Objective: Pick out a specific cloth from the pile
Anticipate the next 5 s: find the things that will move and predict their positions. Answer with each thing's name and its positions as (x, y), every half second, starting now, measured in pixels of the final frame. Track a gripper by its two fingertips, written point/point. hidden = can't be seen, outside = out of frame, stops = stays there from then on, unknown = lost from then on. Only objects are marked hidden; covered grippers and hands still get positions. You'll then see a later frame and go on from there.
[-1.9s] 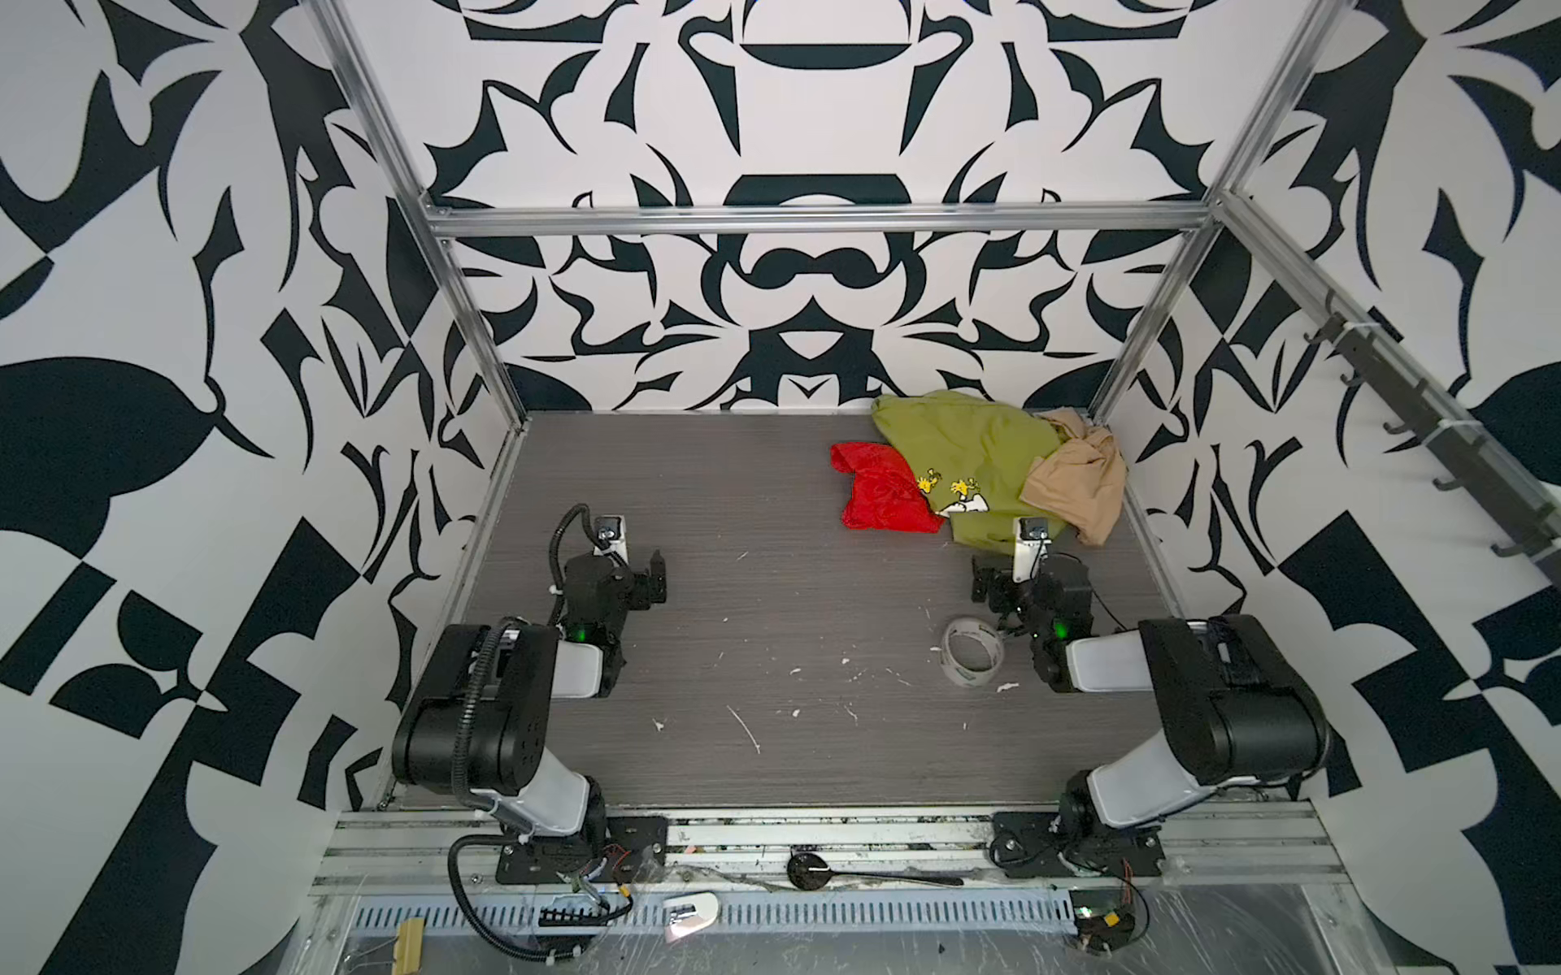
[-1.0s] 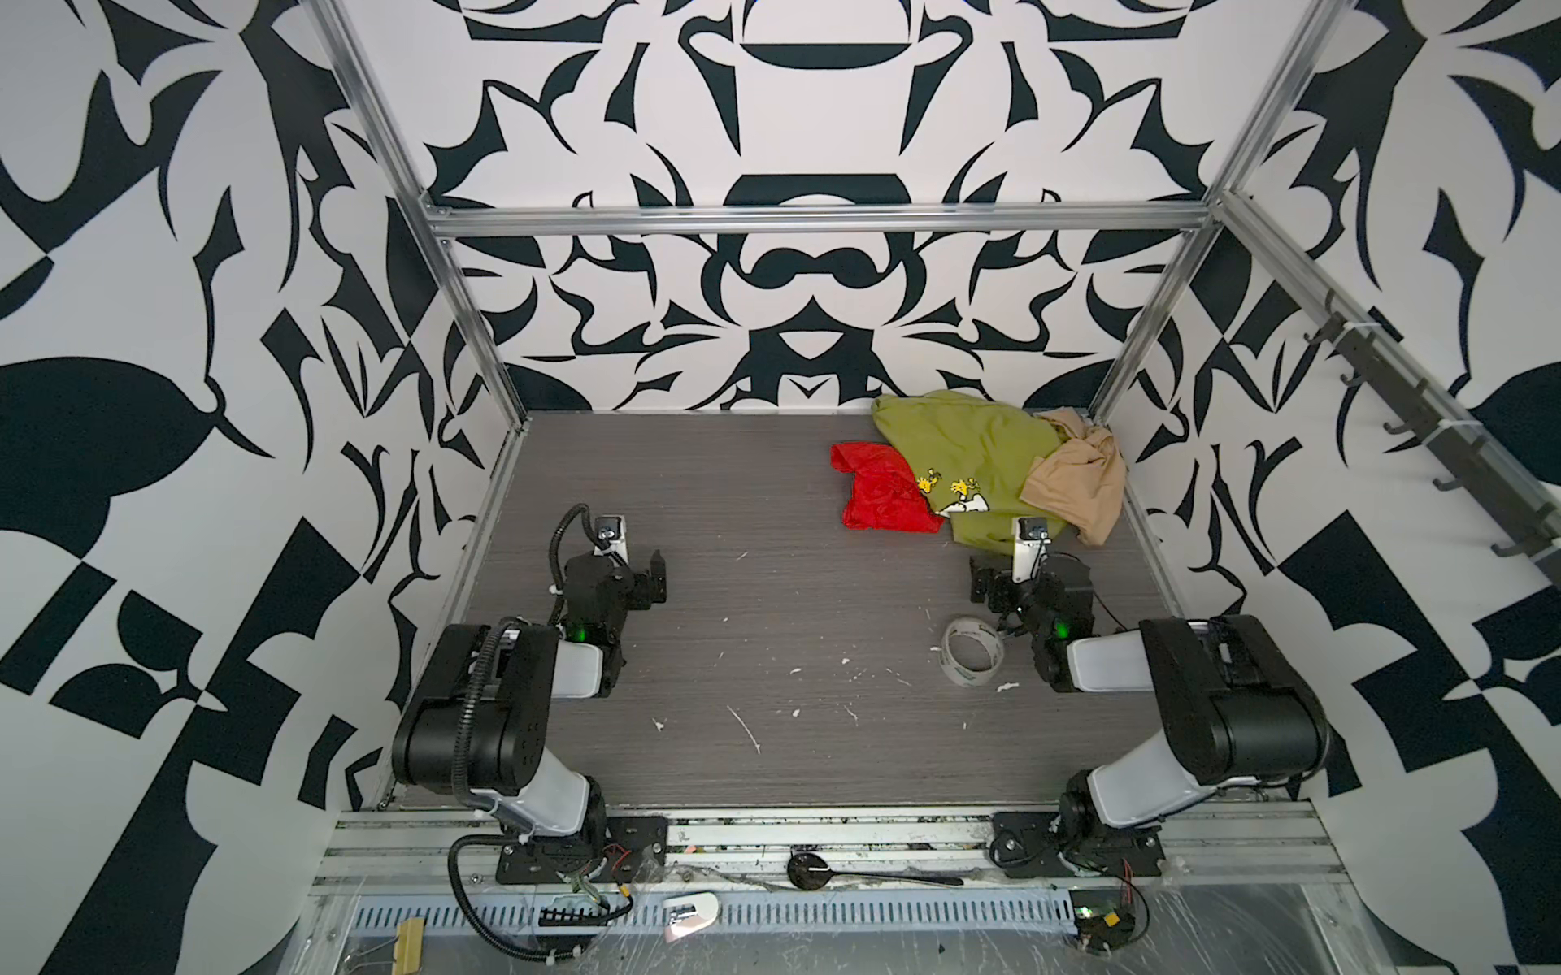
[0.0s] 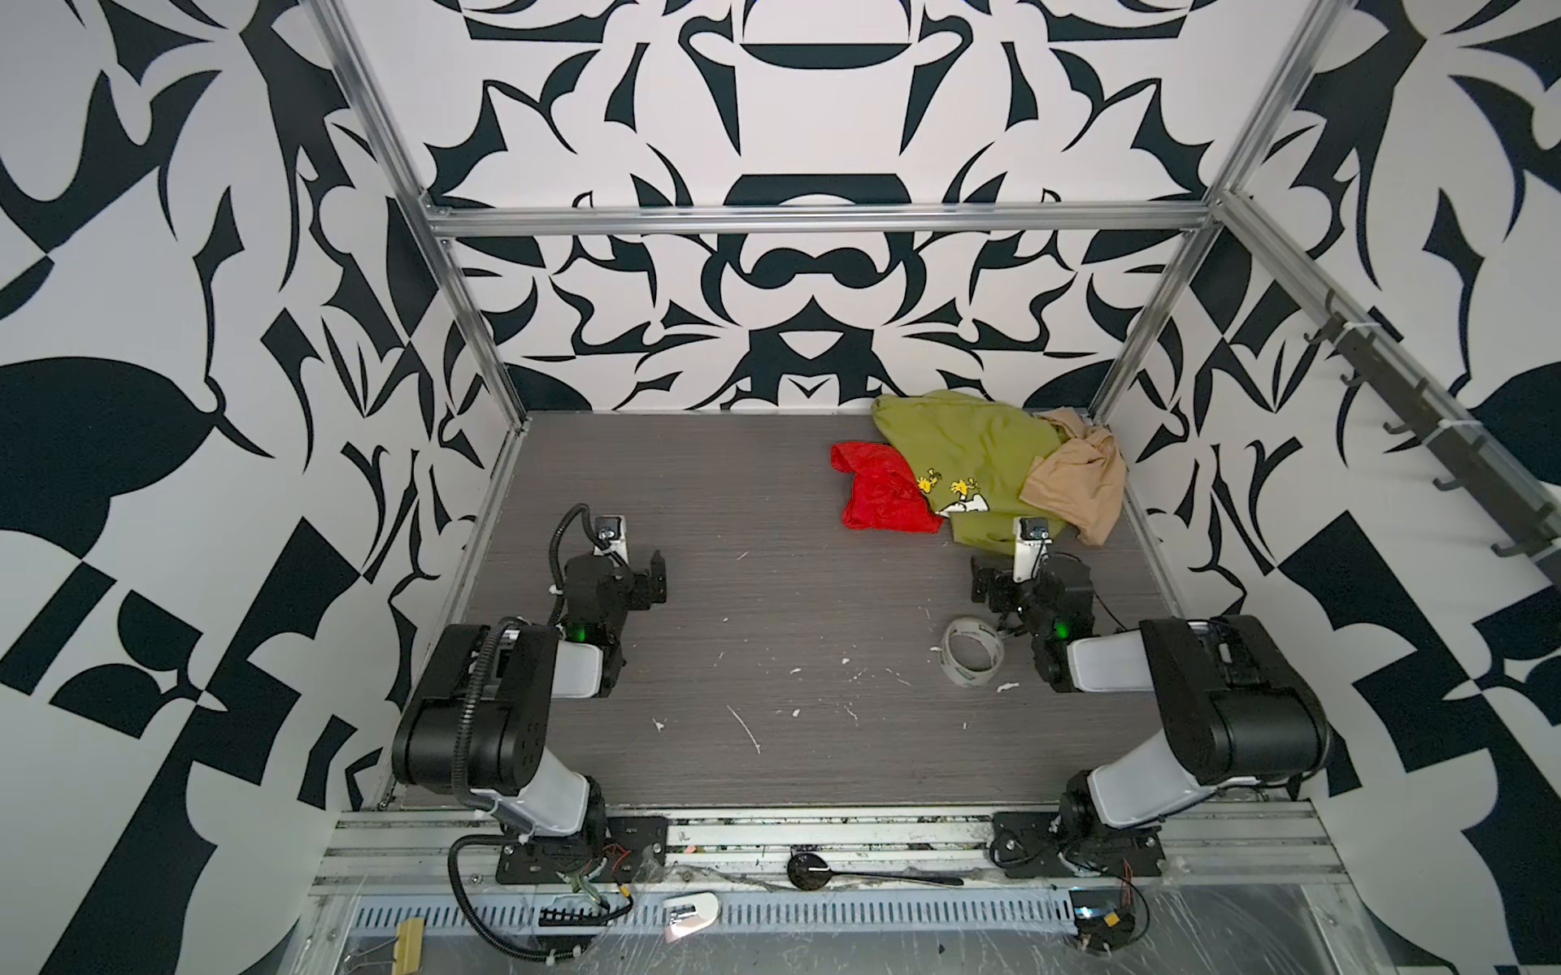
left gripper: (659, 551)/(654, 568) (659, 551)/(654, 568) (659, 551)/(654, 568) (657, 551)/(652, 568) (650, 523)/(648, 540) (671, 480)/(671, 498) (742, 459)/(739, 478) (790, 450)/(786, 469) (828, 445)/(823, 466) (849, 444)/(844, 466) (851, 448)/(846, 468)
right gripper: (976, 558)/(980, 575) (983, 556)/(985, 573) (983, 556)/(985, 573) (985, 556)/(987, 573) (991, 548)/(994, 565) (994, 533)/(995, 551) (980, 514)/(980, 534) (963, 500)/(963, 522) (950, 495)/(951, 517) (939, 490)/(941, 512) (927, 480)/(929, 502)

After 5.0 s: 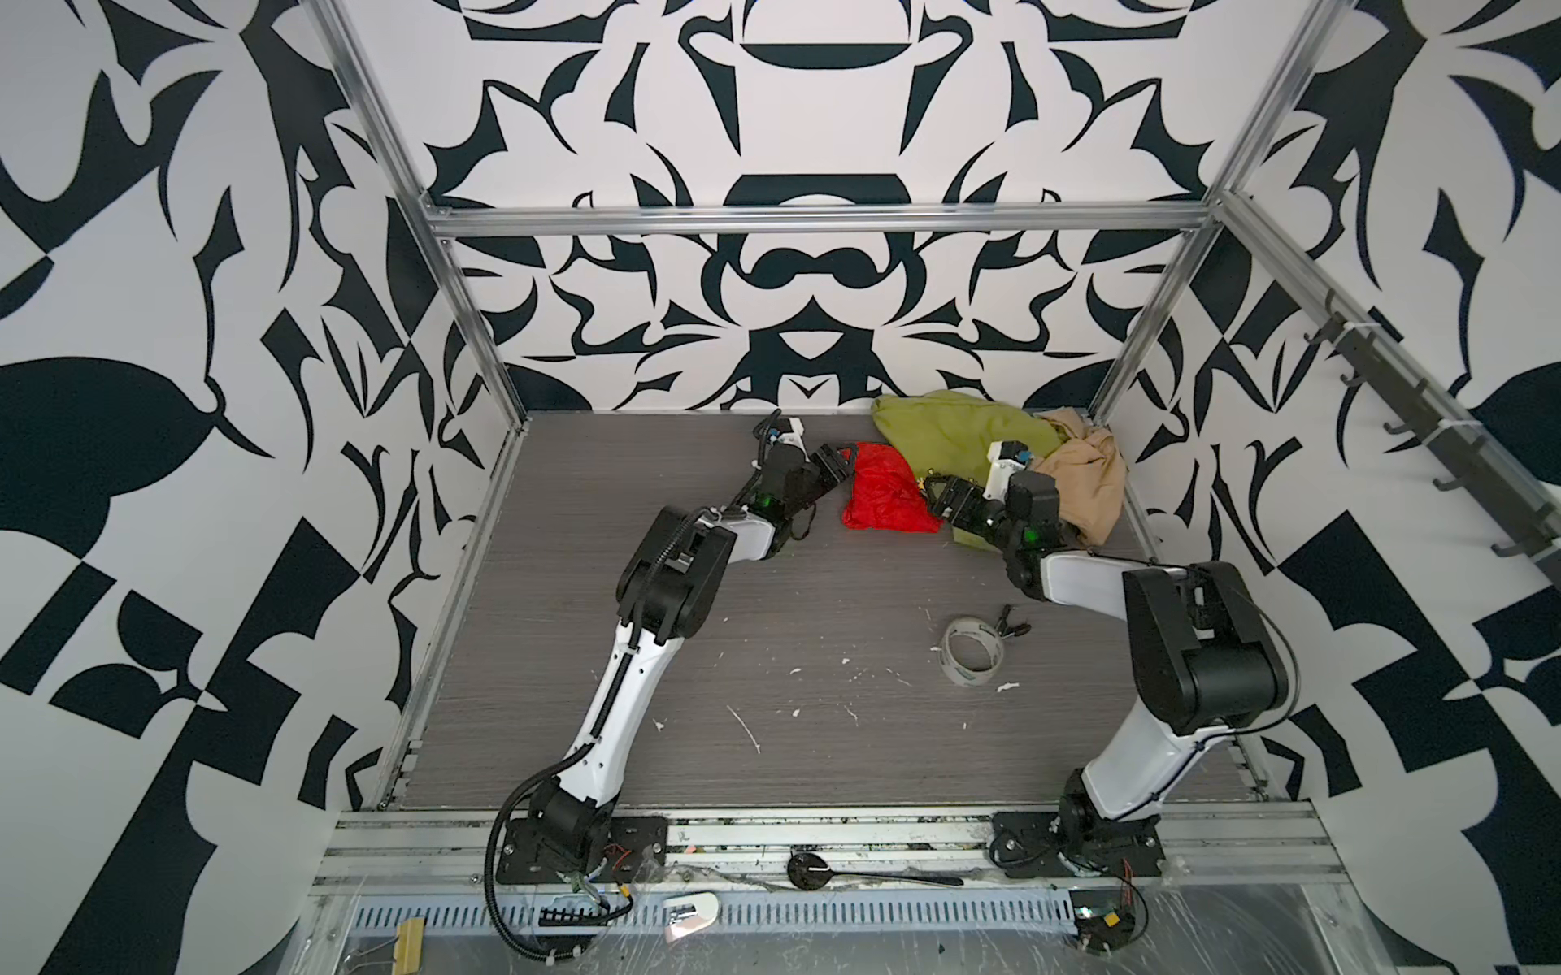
left gripper: (851, 448)/(846, 468) (851, 454)/(848, 466) (851, 457)/(850, 464) (851, 458)/(851, 463) (853, 454)/(853, 459) (858, 449)/(858, 454) (866, 441)/(866, 446) (878, 436)/(878, 441) (887, 425)/(887, 430) (895, 402)/(895, 407) (900, 390)/(900, 395)

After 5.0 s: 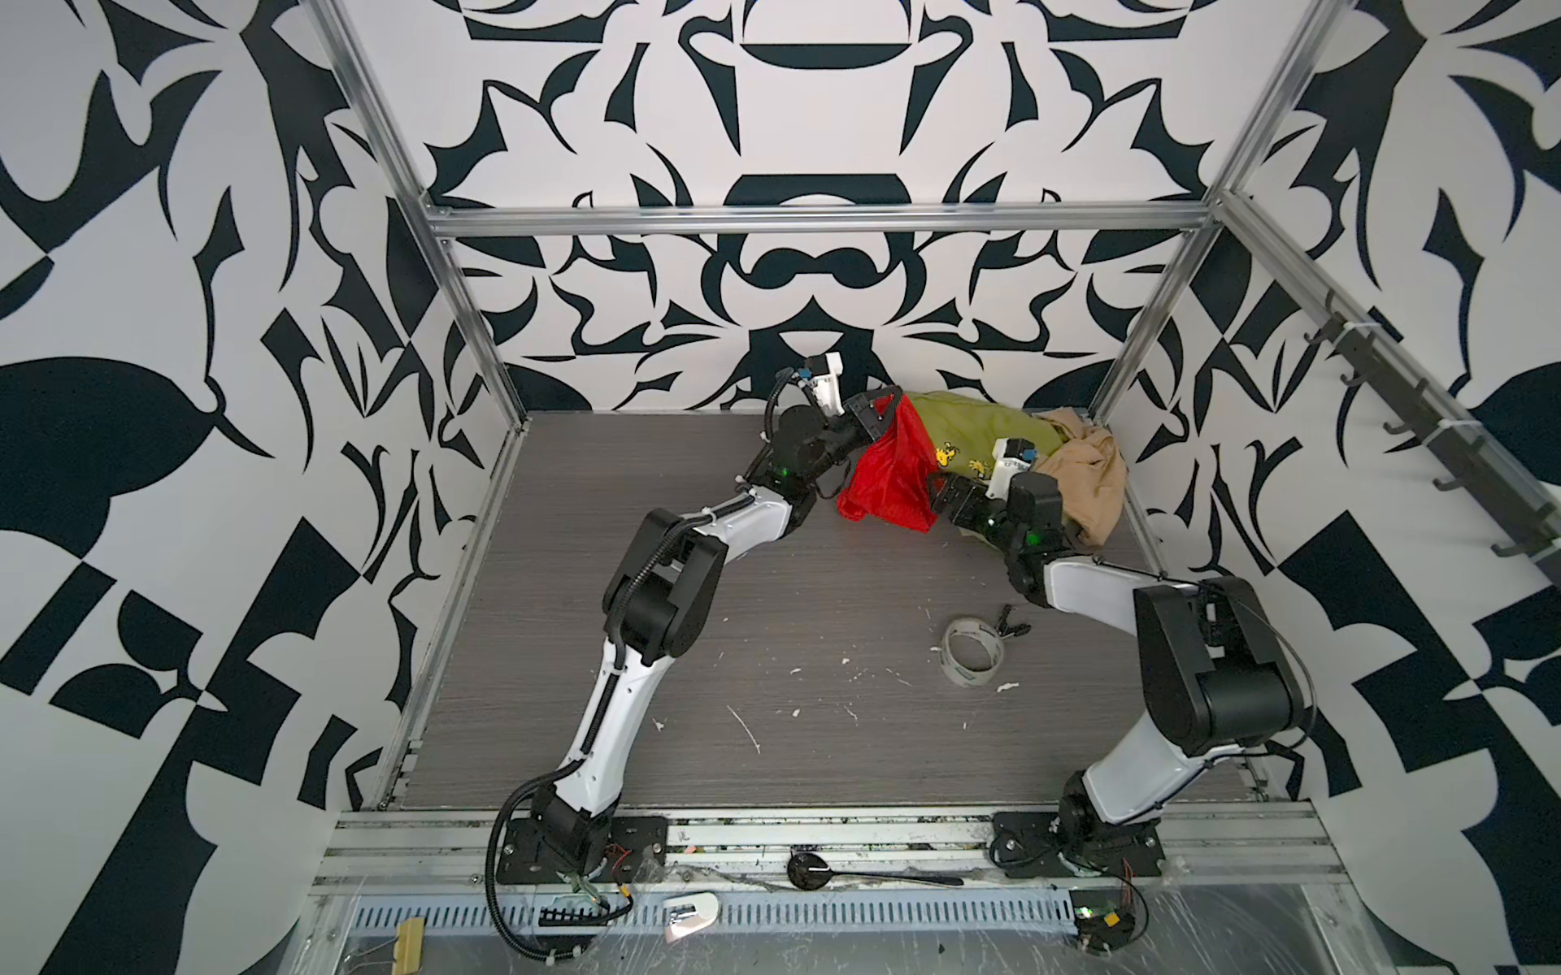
red cloth: (890, 473) (888, 468) (881, 461) (876, 458) (870, 460) (864, 463) (859, 468) (846, 468) (830, 467) (825, 470) (819, 473)
left gripper: (900, 390)/(900, 395) (900, 378)/(900, 383) (898, 363)/(898, 368) (898, 358)/(898, 363) (895, 354)/(895, 359) (892, 348)/(892, 353) (885, 341)/(885, 346) (865, 333)/(865, 338) (849, 334)/(849, 339) stops
right gripper: (929, 475)/(932, 495) (929, 475)/(932, 495) (929, 475)/(932, 495) (932, 470)/(934, 490) (930, 466)/(932, 488) (917, 470)/(922, 490) (909, 472)/(917, 492) (912, 476)/(921, 497) (899, 495)/(910, 514) (872, 509)/(885, 526) (882, 492)/(889, 508)

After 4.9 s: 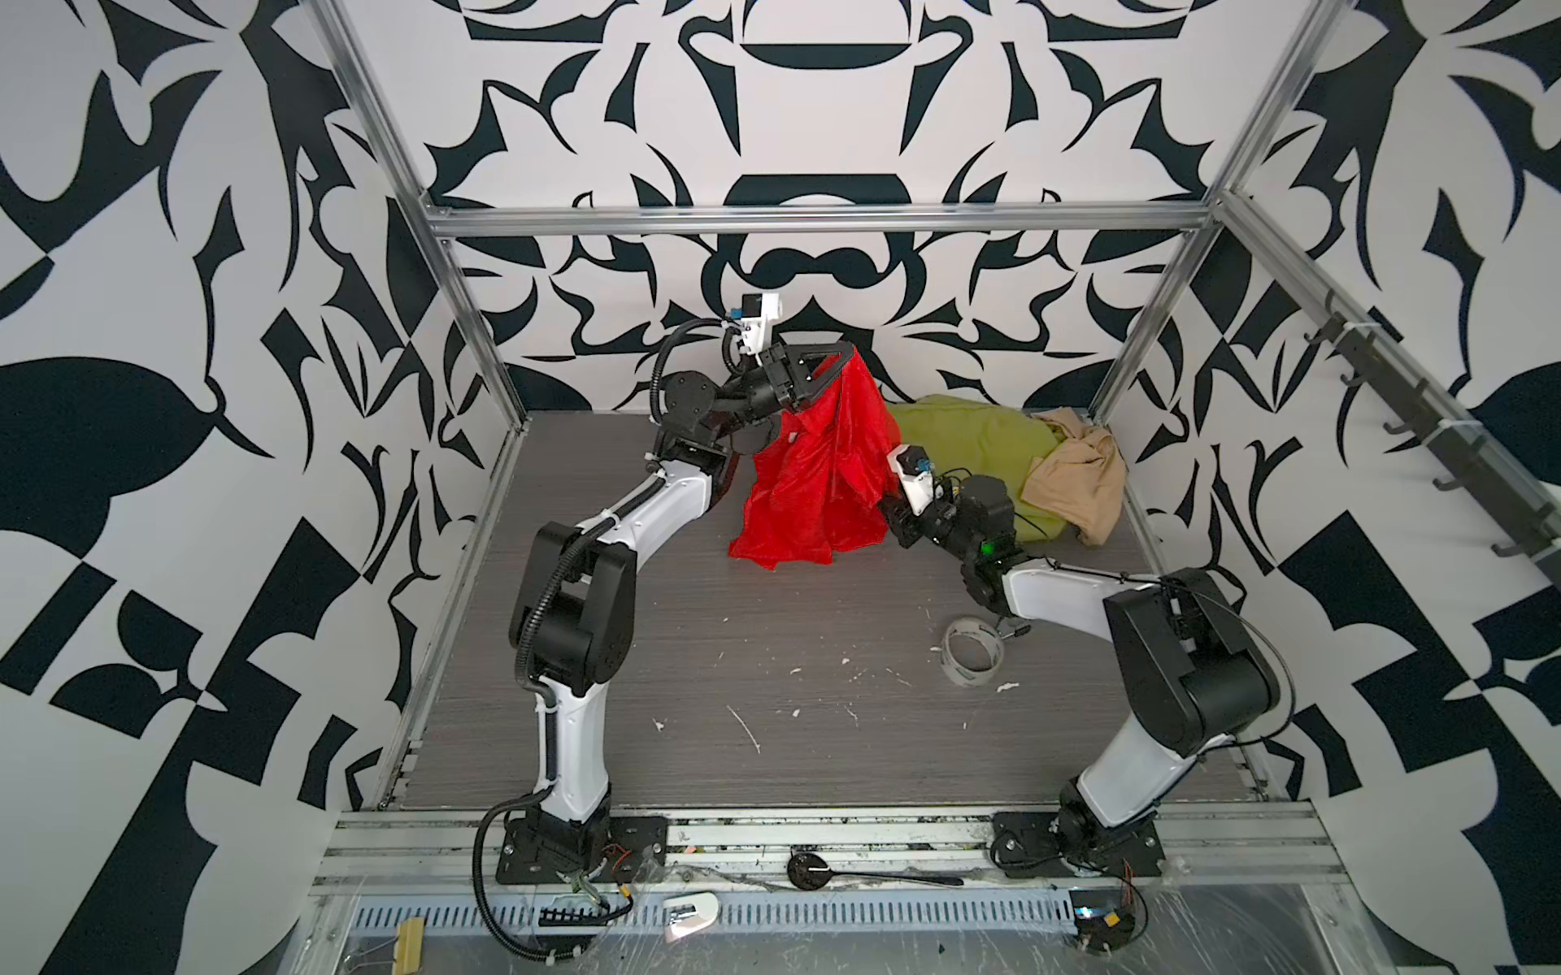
red cloth: (820, 473) (817, 475) (814, 477) (812, 479) (808, 478) (800, 468) (795, 453) (781, 440) (771, 448) (807, 453) (828, 503)
left gripper: (851, 344)/(851, 349) (846, 344)/(846, 349) (816, 341)/(816, 346) (785, 338)/(785, 343) (759, 334)/(759, 339) (749, 324)/(749, 329) (741, 305)/(741, 312) (737, 289)/(737, 296) (743, 274)/(743, 281) (783, 273)/(783, 280) (813, 287)/(813, 294)
right gripper: (881, 495)/(888, 512) (890, 483)/(893, 492) (894, 468)/(896, 477) (897, 453)/(900, 461) (899, 436)/(902, 443) (895, 409)/(898, 417) (890, 375)/(893, 383) (874, 355)/(877, 362) (869, 356)/(871, 363) (886, 372)/(889, 379) (886, 389)/(888, 396)

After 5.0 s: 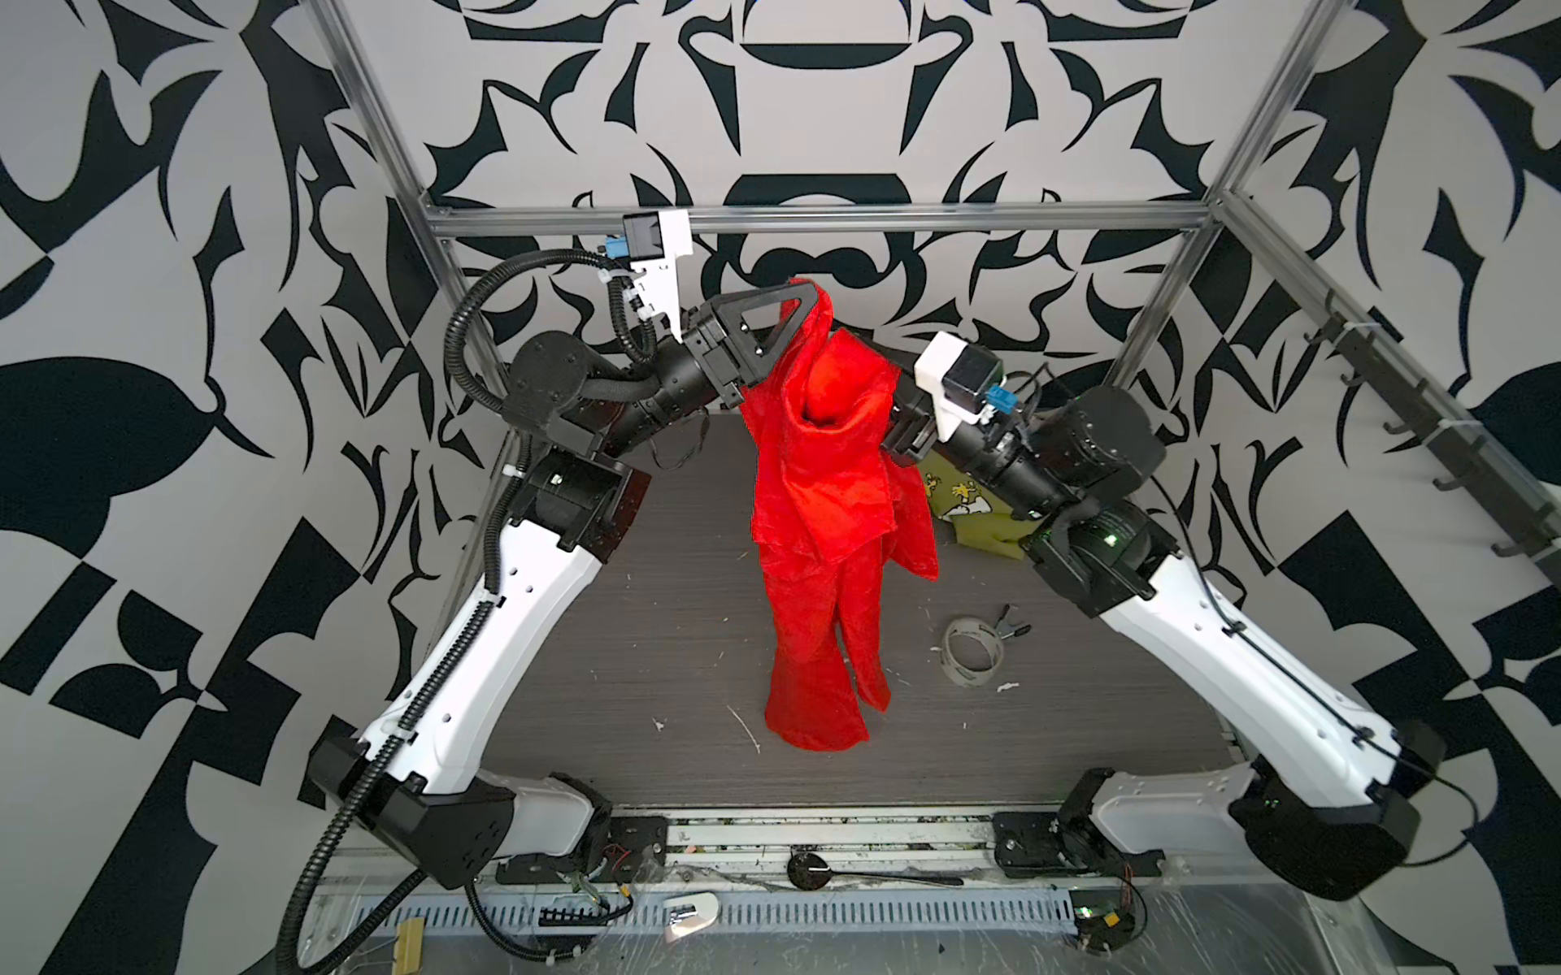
red cloth: (829, 507) (803, 507) (777, 507) (763, 522) (759, 537) stops
clear tape roll: (971, 651) (971, 651) (971, 651) (971, 651) (971, 651) (971, 651) (971, 651) (971, 651) (971, 651) (964, 664) (955, 682)
left gripper: (815, 288)/(815, 295) (780, 331)/(780, 338) (746, 375)/(746, 381) (713, 432)/(713, 437) (683, 487)/(683, 492) (672, 495)/(675, 505) (671, 486)/(679, 506) (662, 468)/(666, 490) (633, 550)/(634, 568) (646, 552)/(644, 570) (653, 547)/(651, 564)
right gripper: (885, 390)/(888, 397) (863, 417)/(866, 424) (842, 444)/(844, 452) (839, 481)/(841, 488) (837, 503)/(839, 510) (834, 494)/(837, 501) (836, 485)/(842, 496) (851, 485)/(863, 499) (955, 557)/(959, 576) (983, 581)/(984, 600) (983, 557)/(983, 575)

